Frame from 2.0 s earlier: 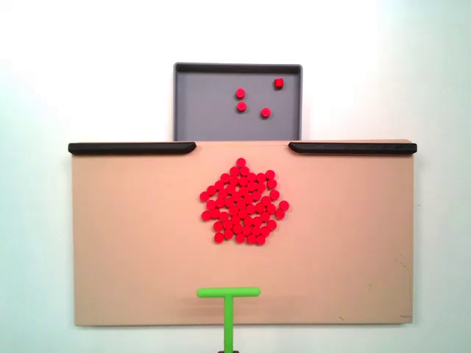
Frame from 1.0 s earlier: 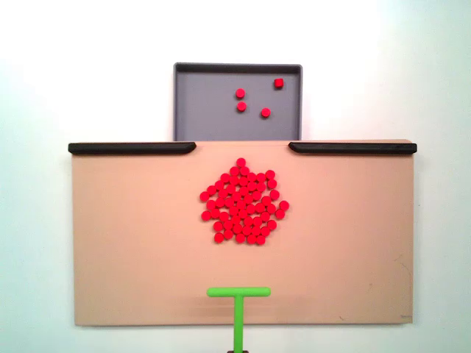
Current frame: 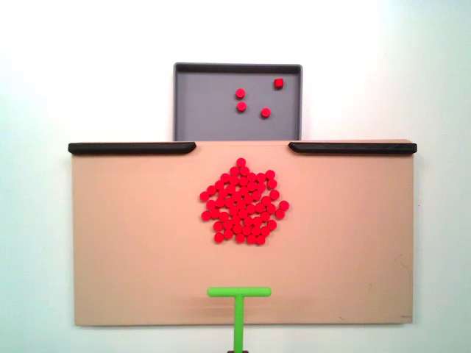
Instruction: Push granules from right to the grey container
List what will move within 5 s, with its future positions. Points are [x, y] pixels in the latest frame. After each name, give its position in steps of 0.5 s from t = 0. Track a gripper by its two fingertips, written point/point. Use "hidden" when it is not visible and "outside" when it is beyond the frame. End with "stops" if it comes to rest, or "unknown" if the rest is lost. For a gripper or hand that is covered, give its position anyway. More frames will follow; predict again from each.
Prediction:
green T-shaped pusher with brown handle: [238, 329] [251, 329] [280, 331] [317, 329] [346, 294] [353, 256] [341, 231] [331, 225] [324, 217] [318, 210] [312, 204]
black robot gripper: outside outside outside [356, 352]/[371, 332] [372, 322]/[385, 290] [379, 283]/[392, 251] [366, 256]/[378, 225] [356, 248]/[367, 218] [348, 241]/[359, 210] [341, 235]/[353, 205] [331, 231]/[346, 203]

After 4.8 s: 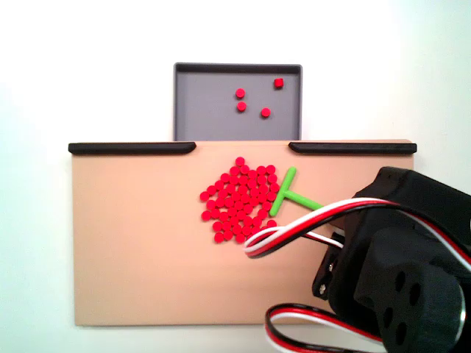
green T-shaped pusher with brown handle: [313, 206] [309, 201] [303, 197] [298, 194] [292, 191] [288, 187] [285, 182] [280, 179] [275, 168] [275, 223] [254, 295]
pile of red granules: [241, 203] [240, 201] [238, 200] [237, 198] [235, 196] [235, 195] [234, 193] stops
black robot gripper: [334, 232]/[348, 204] [327, 229]/[344, 203] [318, 226]/[337, 202] [308, 223]/[329, 201] [300, 220]/[323, 200] [294, 217]/[318, 198] [287, 213]/[314, 197] [279, 210]/[307, 197] [269, 200]/[298, 190] [264, 265]/[300, 259] outside

